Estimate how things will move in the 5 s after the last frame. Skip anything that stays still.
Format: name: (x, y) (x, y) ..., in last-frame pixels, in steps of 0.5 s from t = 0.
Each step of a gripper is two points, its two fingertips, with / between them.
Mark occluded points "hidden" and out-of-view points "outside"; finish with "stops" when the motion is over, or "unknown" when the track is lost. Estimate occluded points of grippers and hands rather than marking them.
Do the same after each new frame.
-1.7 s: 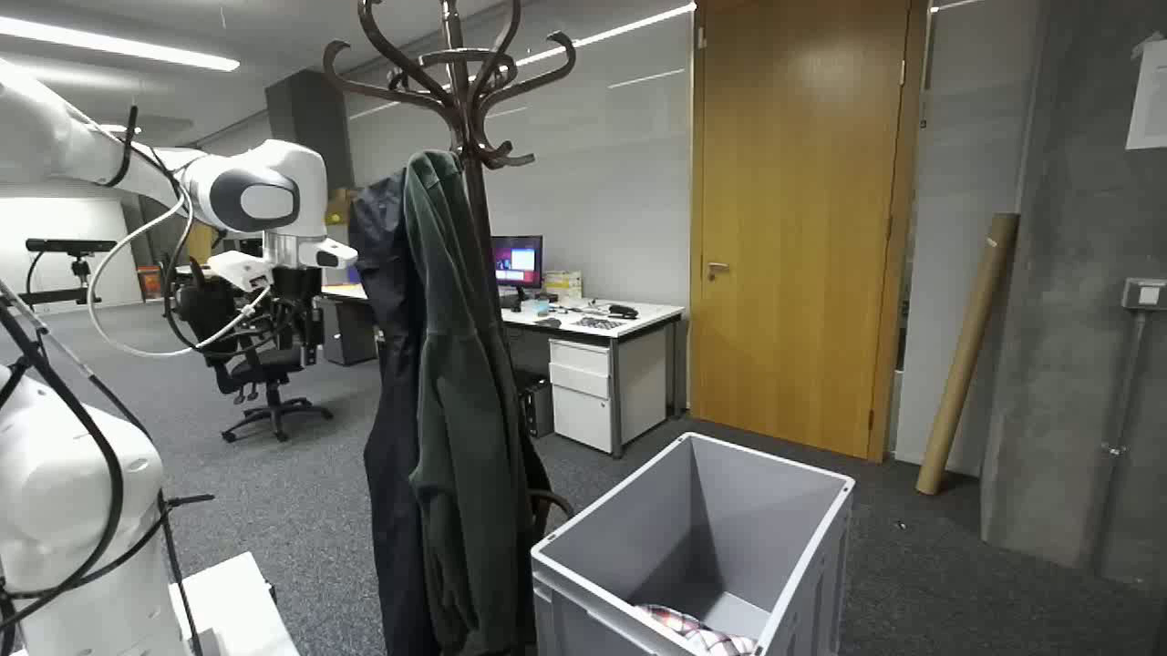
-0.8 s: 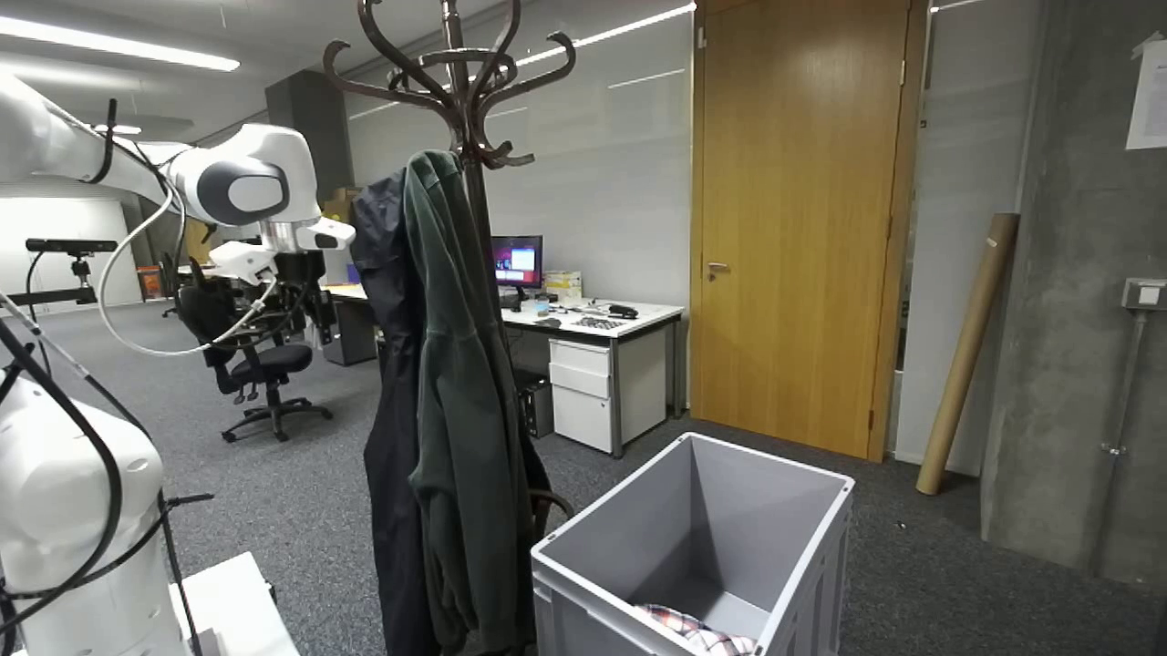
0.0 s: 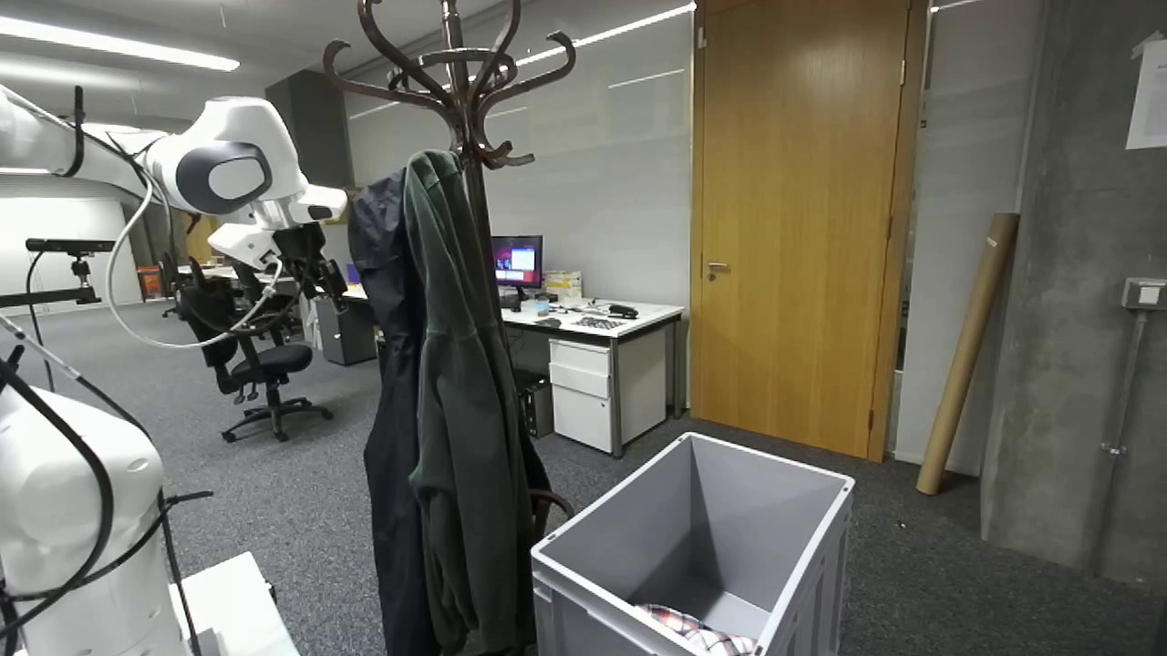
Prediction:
gripper: (344, 311)/(316, 298) (342, 289)/(313, 278) (342, 262)/(311, 256) (366, 227)/(334, 226) (374, 199)/(342, 202) (368, 167)/(335, 173) (362, 142)/(330, 152) (363, 143)/(331, 153) (368, 93)/(340, 108) (368, 47)/(342, 66) (352, 3)/(325, 24)

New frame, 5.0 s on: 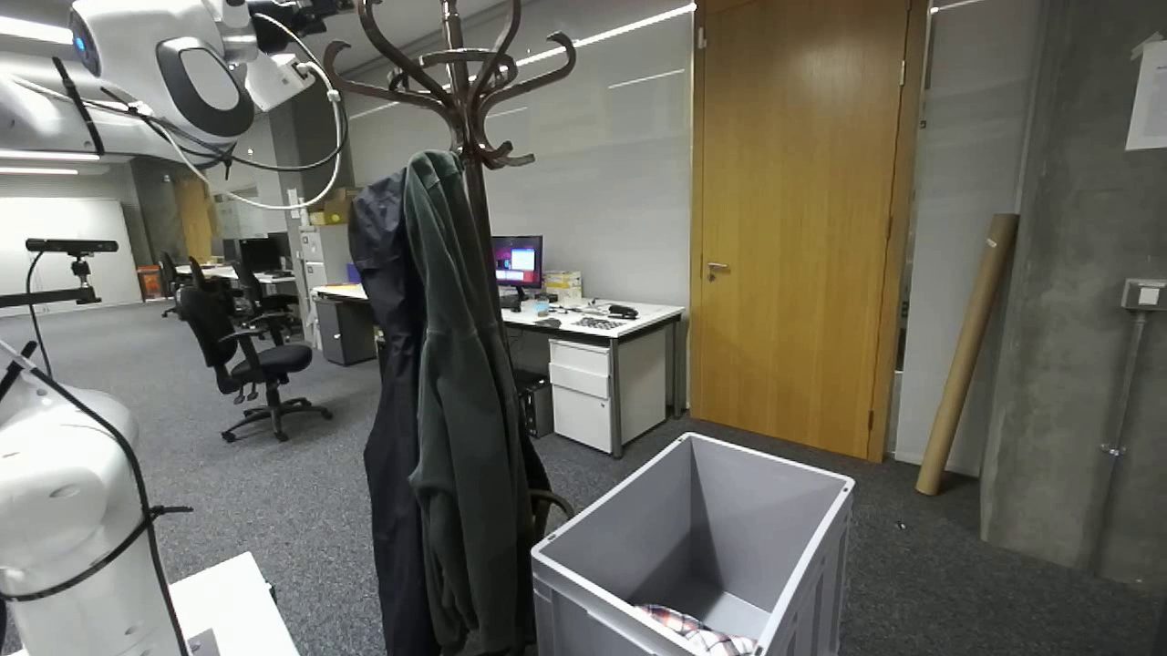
green hoodie: (469, 415) (469, 415) (469, 415) (469, 415) (469, 415) (469, 415) (471, 415) (473, 415) (478, 415) (485, 415) (493, 415)
gripper: (352, 3)/(325, 24) outside outside/(327, 9) (377, 10)/(348, 29) (380, 9)/(351, 29) outside/(361, 20) outside/(365, 16) outside/(371, 14) outside/(385, 7) outside/(396, 4) outside/(420, 0)

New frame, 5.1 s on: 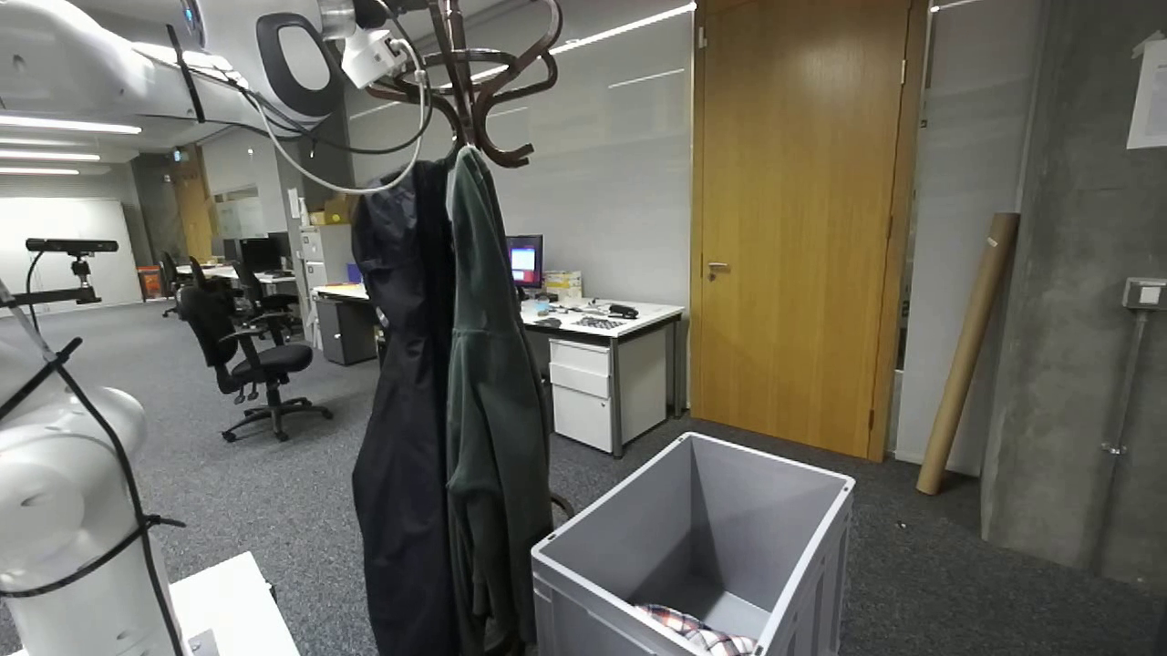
gripper: outside outside outside/(464, 20) (467, 9)/(445, 48) (445, 18)/(422, 61) (403, 7)/(381, 51) (352, 13)/(331, 55) (322, 17)/(304, 60) (310, 18)/(294, 60) stops

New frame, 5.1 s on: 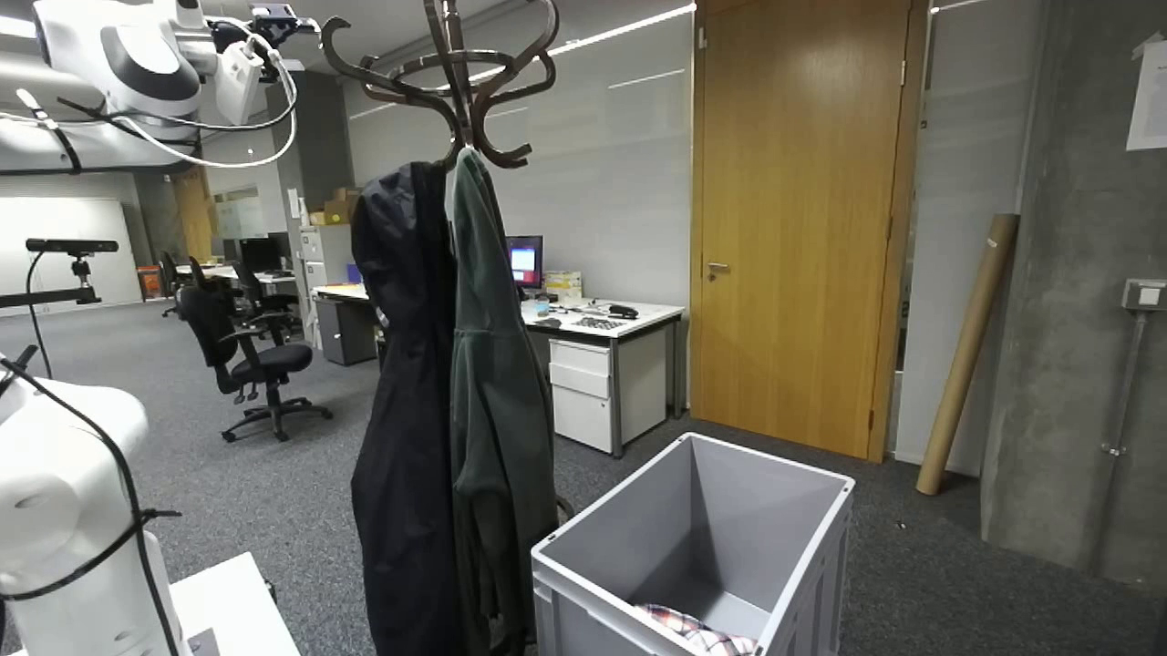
gripper: (314, 26)/(302, 63) (324, 28)/(312, 64) (324, 16)/(316, 53) (321, 4)/(318, 43) outside/(323, 29) outside/(324, 23) outside/(307, 37) (302, 13)/(292, 47) (304, 21)/(291, 53) (311, 27)/(296, 58) (321, 37)/(304, 66)

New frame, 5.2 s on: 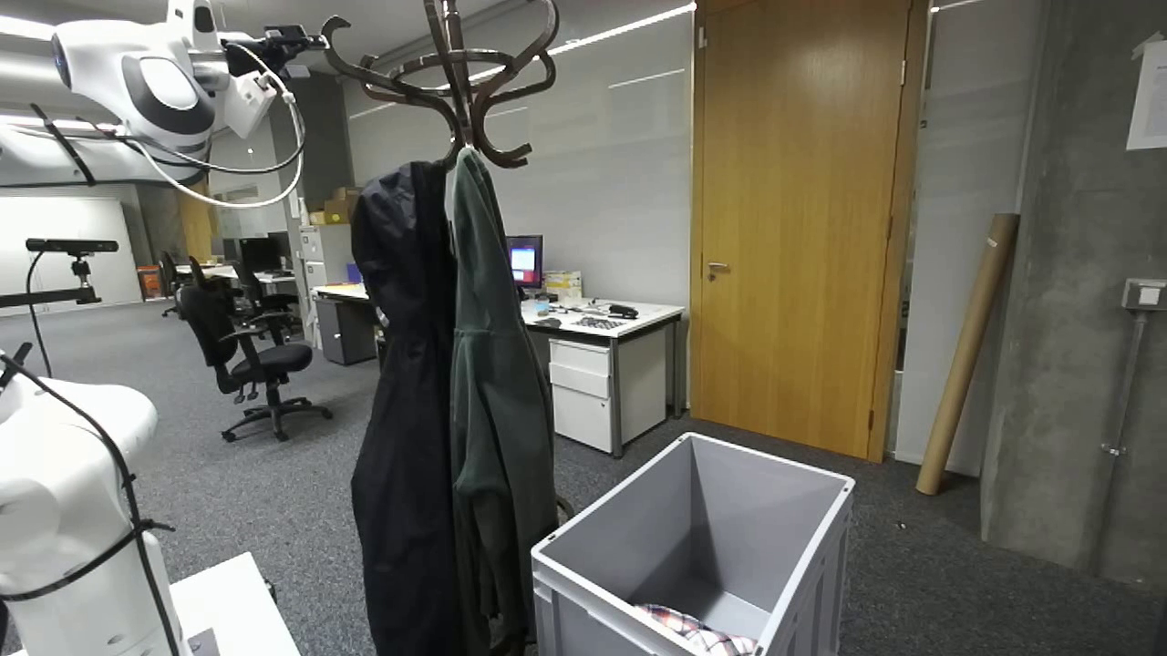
green hoodie: (500, 414) (500, 414) (500, 414) (500, 414) (500, 414) (500, 414) (501, 414) (505, 413) (511, 412) (520, 411) (526, 409)
gripper: (325, 41)/(308, 69) (334, 45)/(315, 72) (343, 46)/(323, 72) (352, 42)/(333, 68) (357, 39)/(339, 67) (360, 33)/(344, 61) (368, 26)/(353, 56) (376, 14)/(362, 45) (379, 2)/(365, 34) outside/(370, 16) outside/(378, 9)

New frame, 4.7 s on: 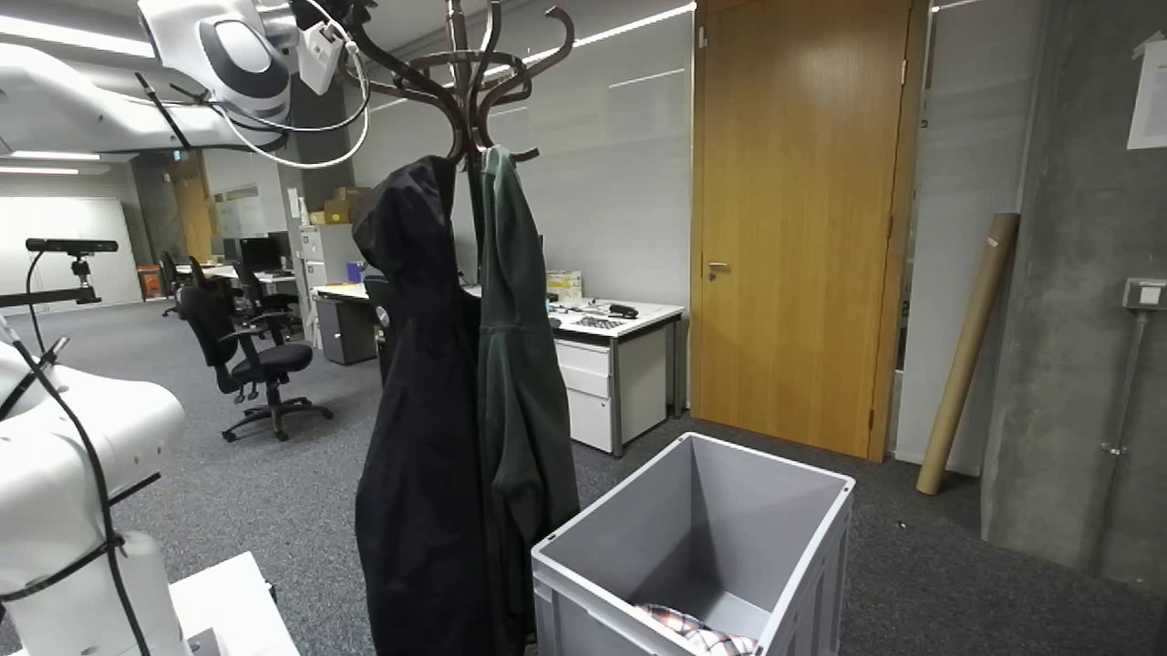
gripper: outside/(373, 12) outside/(380, 8) outside/(377, 8) outside outside outside/(273, 11) outside/(256, 22) outside/(249, 43) (292, 40)/(277, 78) (323, 106)/(299, 134) (336, 153)/(305, 174)

